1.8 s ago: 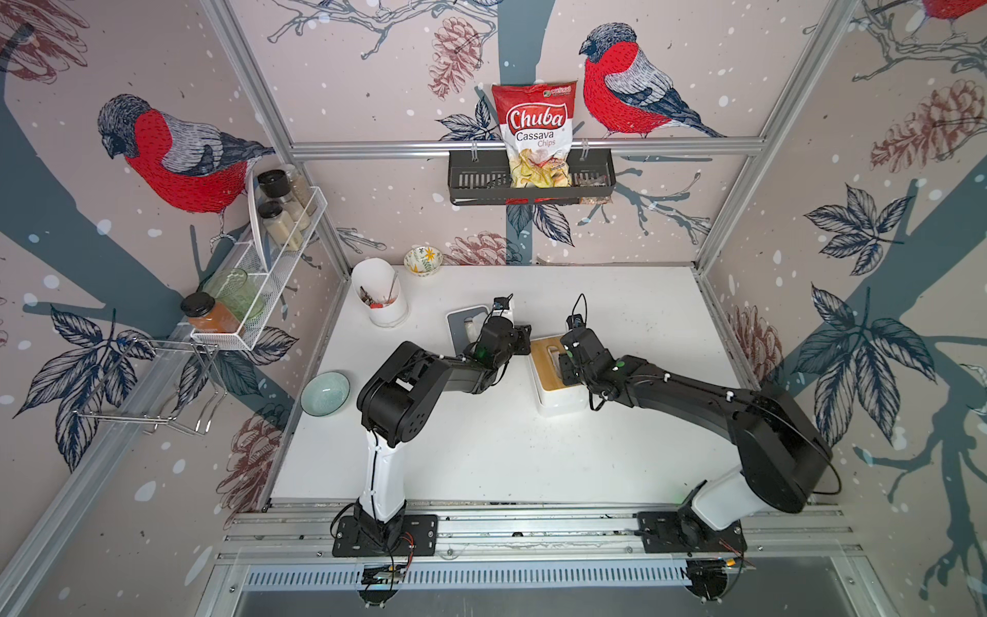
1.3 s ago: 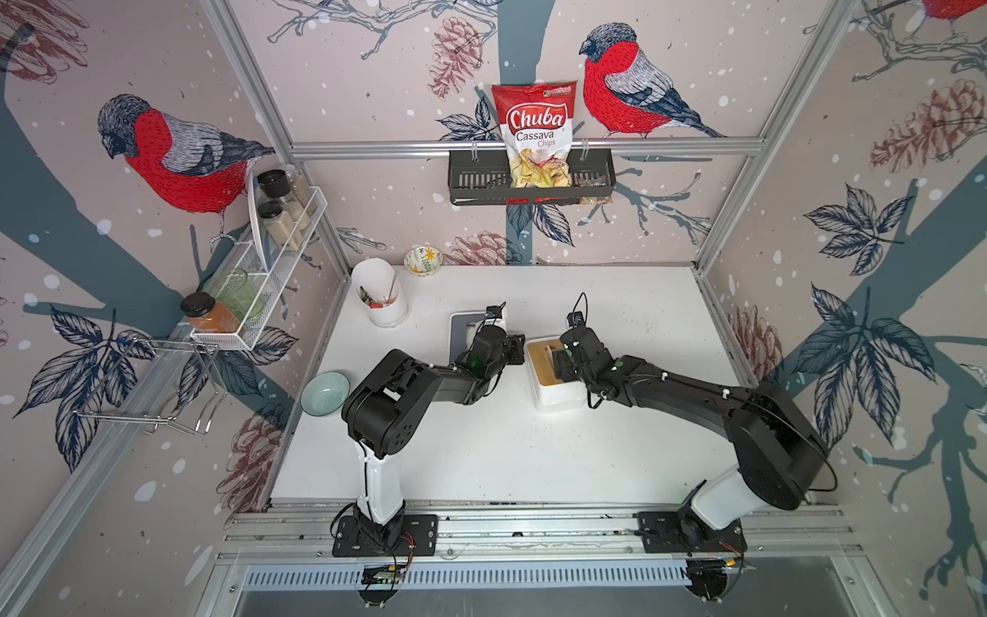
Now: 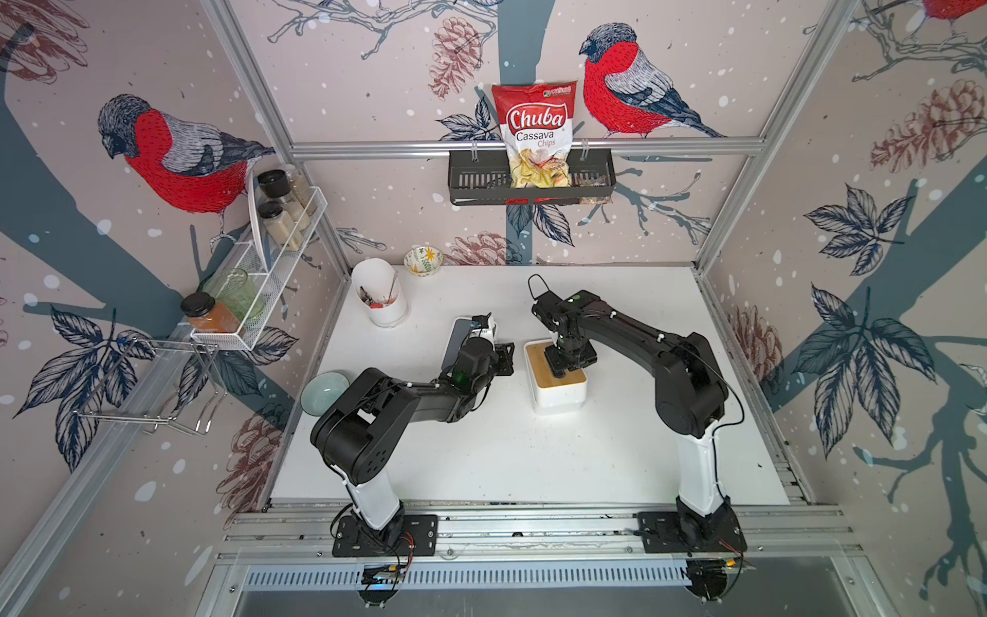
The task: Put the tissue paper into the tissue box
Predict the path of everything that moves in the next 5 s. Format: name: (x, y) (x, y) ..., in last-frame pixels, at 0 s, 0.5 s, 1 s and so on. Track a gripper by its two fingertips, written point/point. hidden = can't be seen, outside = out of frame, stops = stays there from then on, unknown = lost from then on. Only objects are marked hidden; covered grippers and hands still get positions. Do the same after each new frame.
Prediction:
white tissue box with grey lid: (466, 346) (467, 342) (472, 333) (472, 333) (461, 343) (451, 352) (442, 359) stops
robot's left gripper: (505, 346)/(513, 345) (510, 342)/(518, 342) (525, 332)/(533, 332) (527, 333)/(531, 333) (520, 334)/(524, 334) (528, 350)/(531, 350) (529, 350)/(531, 349) (536, 344)/(539, 344) stops
robot's right gripper: (558, 375)/(580, 367) (573, 381)/(591, 374) (571, 378)/(588, 372) (571, 373)/(588, 367) (571, 370)/(589, 365) (574, 371)/(591, 367) (576, 373)/(593, 368) (575, 372)/(593, 368) stops

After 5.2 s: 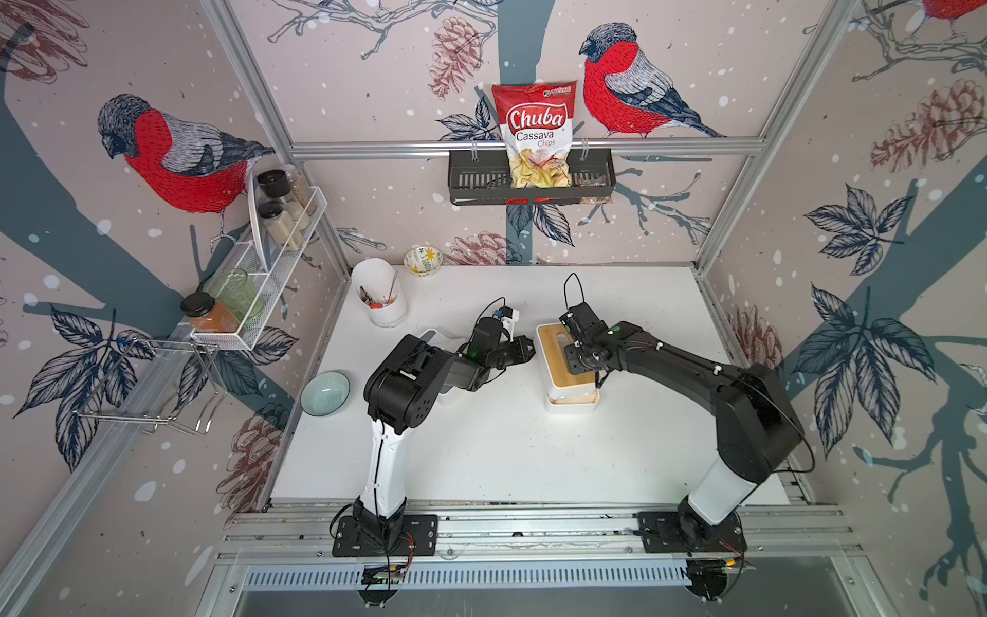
robot's right gripper: (573, 360)/(590, 356) (581, 358)/(599, 354) (590, 366)/(608, 362) (585, 372)/(603, 367) (587, 377)/(604, 371) (582, 371)/(599, 365) (581, 367)/(598, 360) (582, 367)/(599, 360) (583, 367)/(599, 362) (576, 361)/(594, 355) (574, 347)/(604, 341)

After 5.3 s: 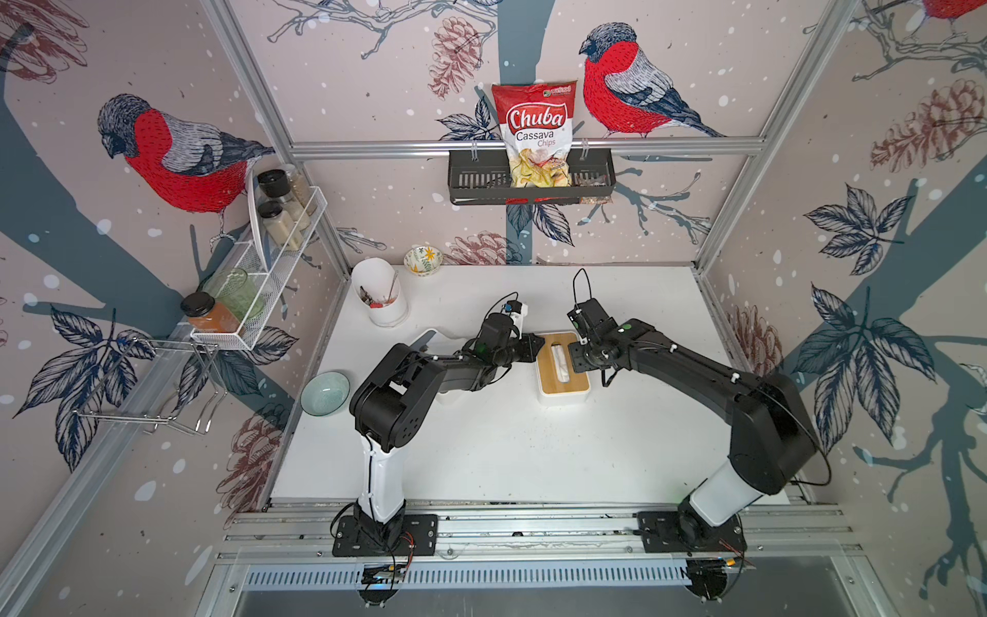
robot's left gripper: (541, 340)/(544, 340) (542, 338)/(544, 338) (534, 333)/(537, 333) (465, 352)/(471, 351) (427, 380)/(433, 377) (416, 389)/(422, 386) (407, 381)/(415, 378) (400, 376)/(407, 372) (403, 367)/(409, 363) (409, 362)/(416, 358) (406, 350)/(424, 345)
robot's right gripper: (574, 359)/(595, 355) (578, 366)/(592, 363) (564, 360)/(576, 357) (551, 368)/(565, 363) (556, 361)/(562, 359) (556, 355)/(557, 354) (554, 363)/(565, 360) (555, 363)/(559, 361) (556, 354)/(557, 354) (558, 349)/(559, 349) (555, 334)/(591, 325)

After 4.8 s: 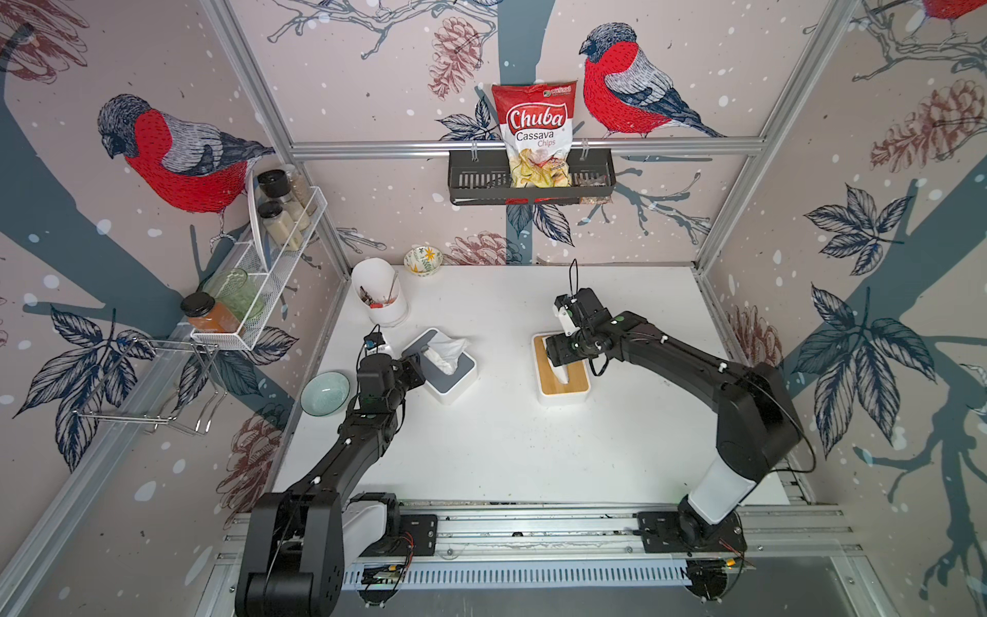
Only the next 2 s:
robot's left gripper: (410, 358)/(418, 355) (386, 355)/(423, 346) (377, 362)/(416, 357) (380, 351)/(417, 347) (382, 348)/(420, 345)
robot's right gripper: (547, 353)/(574, 345) (600, 317)/(641, 314) (657, 335)/(697, 349) stops

